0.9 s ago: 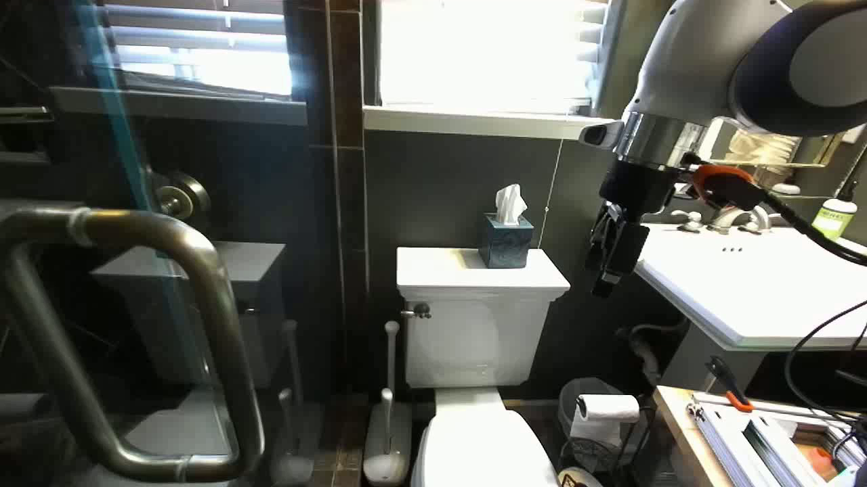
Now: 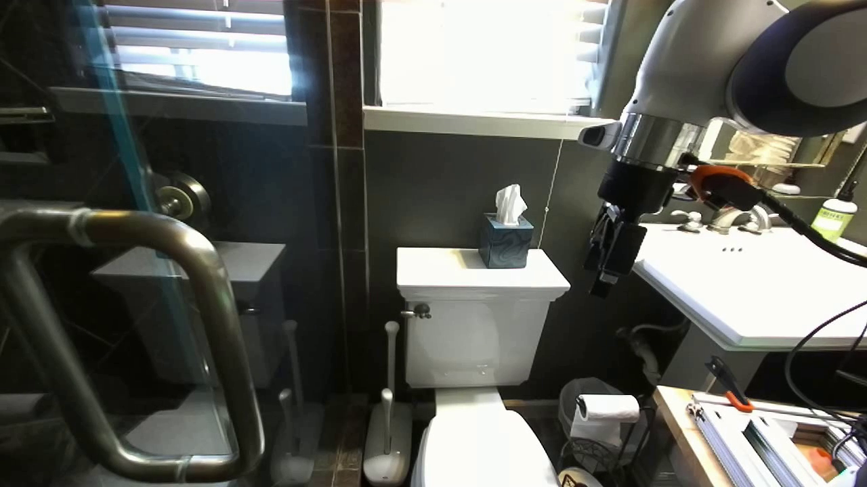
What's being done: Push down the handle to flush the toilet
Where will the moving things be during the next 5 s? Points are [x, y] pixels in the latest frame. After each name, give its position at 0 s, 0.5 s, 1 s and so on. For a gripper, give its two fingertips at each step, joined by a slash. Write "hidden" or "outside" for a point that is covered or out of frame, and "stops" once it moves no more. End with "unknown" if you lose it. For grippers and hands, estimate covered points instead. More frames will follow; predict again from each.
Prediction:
gripper: [589, 268]/[595, 293] [532, 271]/[509, 289] [482, 281]/[451, 288] [453, 288]/[441, 288] [440, 290]/[440, 289] [438, 289]/[438, 289] [431, 300]/[431, 300] [421, 307]/[421, 307] [413, 306]/[413, 306] [409, 312]/[409, 312] [409, 313]/[409, 313]

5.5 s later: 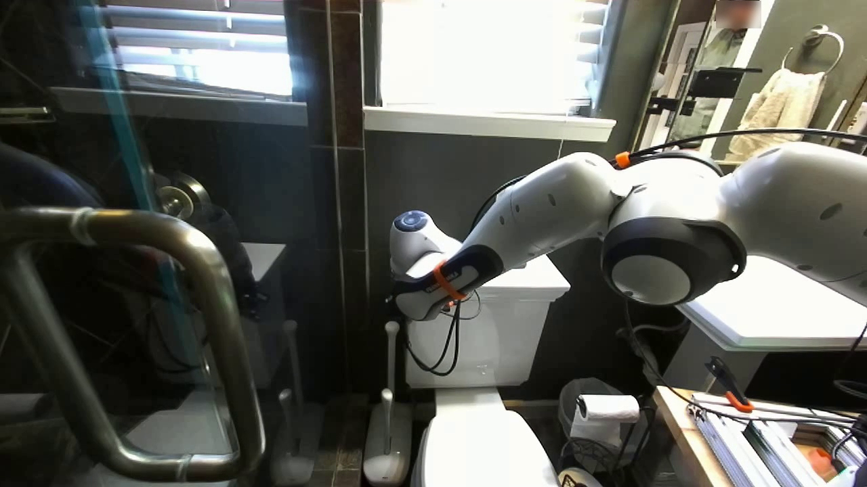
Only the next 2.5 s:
gripper: [411, 316]/[410, 316] [411, 318]/[411, 318] [397, 318]/[396, 318] [402, 296]/[392, 298] [463, 279]/[440, 290] [511, 258]/[495, 281]

